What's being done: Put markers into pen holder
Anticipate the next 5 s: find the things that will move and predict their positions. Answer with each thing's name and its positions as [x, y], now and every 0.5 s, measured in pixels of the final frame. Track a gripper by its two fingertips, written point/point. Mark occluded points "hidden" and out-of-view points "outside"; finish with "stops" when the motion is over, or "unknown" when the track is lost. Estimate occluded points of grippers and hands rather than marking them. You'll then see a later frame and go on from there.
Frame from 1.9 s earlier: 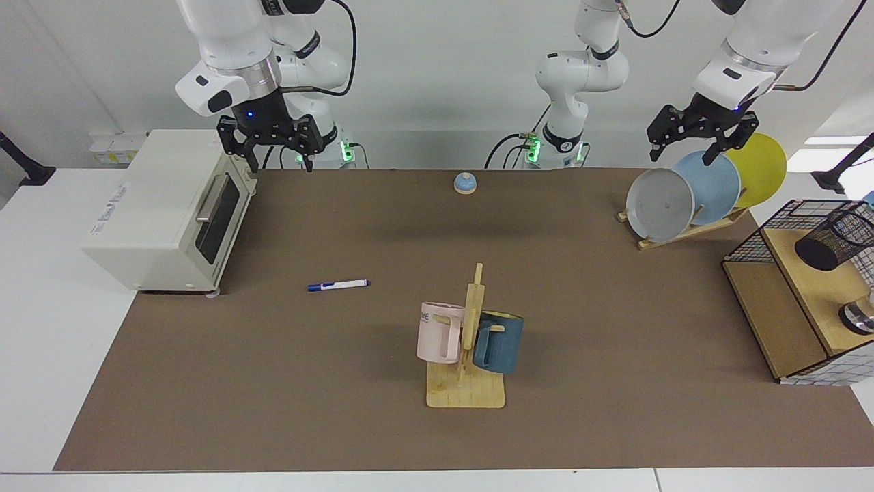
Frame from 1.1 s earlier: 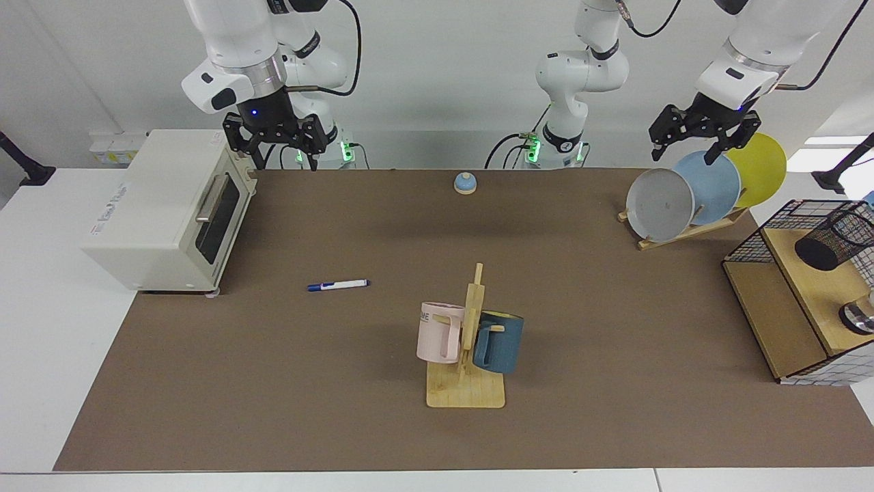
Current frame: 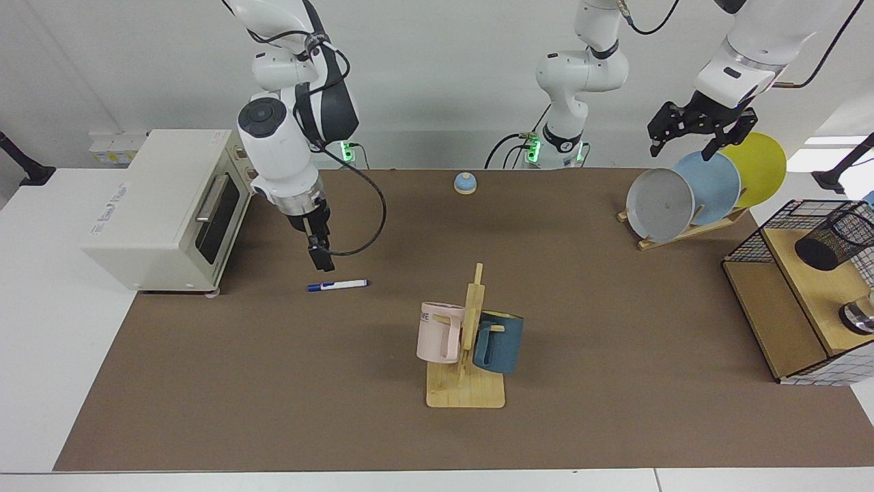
white marker with blue cap: [339, 284] [339, 284] [339, 284] [338, 284] [336, 284] [336, 284] [359, 224] [408, 177] [455, 156] [475, 154] [482, 158]
robot's left gripper: [655, 154]/[703, 157] [651, 152]/[698, 156] [649, 150]/[696, 154] [648, 151]/[695, 154] [647, 151]/[695, 154] [648, 150]/[695, 154] [642, 148]/[689, 152] [642, 150]/[690, 157] [593, 142]/[635, 166] [530, 132]/[556, 164] [507, 142]/[525, 175]
robot's right gripper: [326, 236]/[330, 268] [330, 266]/[333, 298] [334, 271]/[337, 301] [334, 273]/[336, 298] [330, 285]/[331, 291] [329, 275]/[329, 281] [347, 214]/[348, 220] [415, 172]/[415, 177] [450, 154]/[451, 159] [474, 159]/[475, 164] [475, 160]/[476, 165]

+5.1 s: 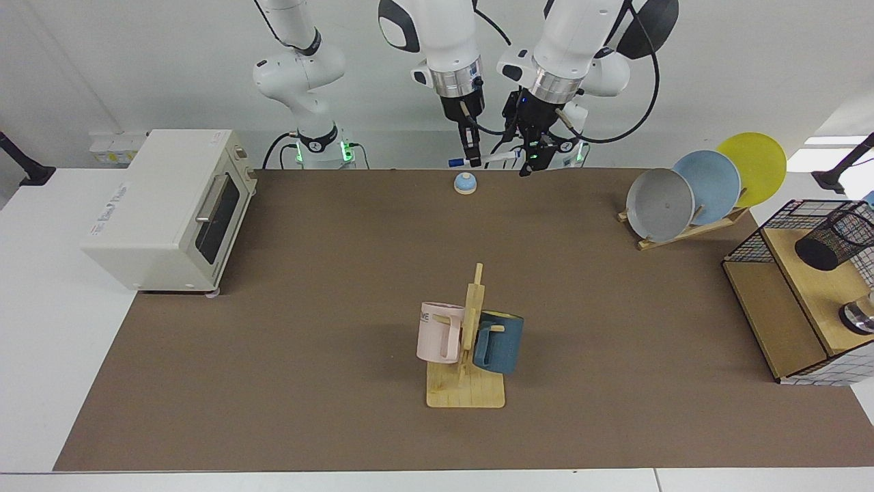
white marker with blue cap: [483, 159] [483, 159] [482, 159] [481, 159] [478, 161] [477, 163] [479, 168] [502, 181] [548, 202] [580, 209] [615, 212]
robot's left gripper: [505, 144]/[522, 175] [492, 147]/[505, 177] [491, 146]/[503, 177] [489, 149]/[500, 178] [487, 160]/[490, 168] [487, 160]/[490, 167] [489, 165]/[491, 171] [516, 178]/[519, 185] [565, 195]/[571, 201] [604, 202]/[611, 207] [702, 185]/[712, 189]
robot's right gripper: [475, 160]/[476, 165] [475, 160]/[476, 165] [473, 161]/[474, 166] [472, 161]/[473, 166] [470, 164]/[470, 169] [469, 161]/[471, 171] [421, 148]/[436, 174] [343, 162]/[377, 178] [306, 160]/[353, 162] [282, 168]/[333, 169] [271, 163]/[321, 166]

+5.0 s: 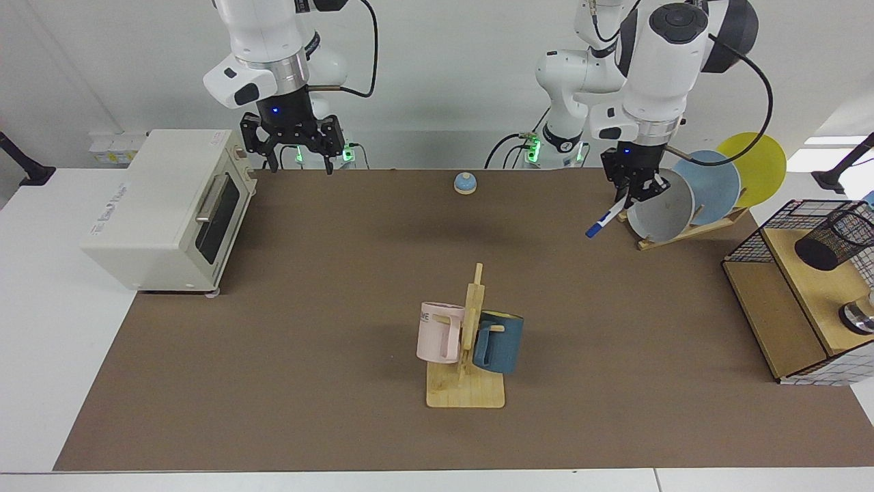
white marker with blue cap: [610, 213] [781, 177] [859, 160] hidden hidden hidden [871, 197] [871, 199] [864, 208] [855, 220] [846, 227]
robot's left gripper: [698, 187]/[707, 190] [804, 150]/[815, 153] outside outside outside outside outside outside outside outside [872, 213]/outside

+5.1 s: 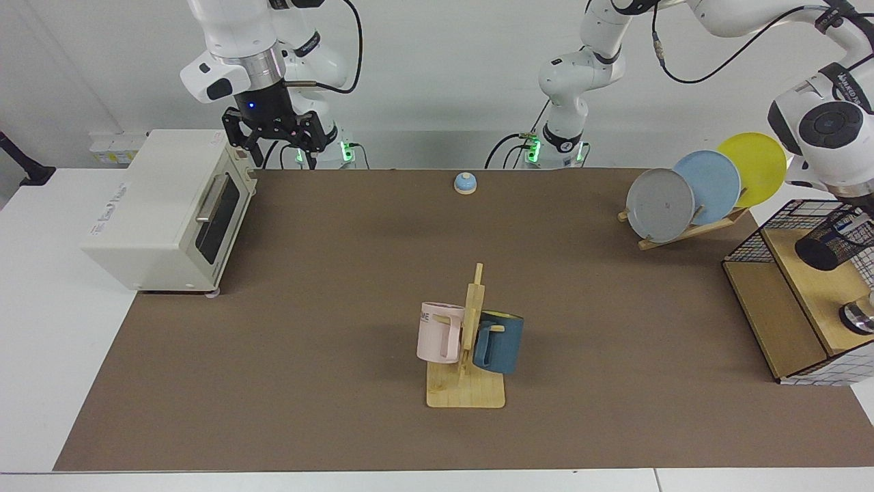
robot's left gripper: [872, 213]/outside [868, 215]/[873, 222] [864, 209]/outside outside [842, 172]/[872, 188] [744, 165]/[791, 188] [682, 169]/[732, 185] [653, 170]/[703, 181] [646, 167]/[695, 177] [651, 162]/[701, 170] [652, 158]/[702, 164]

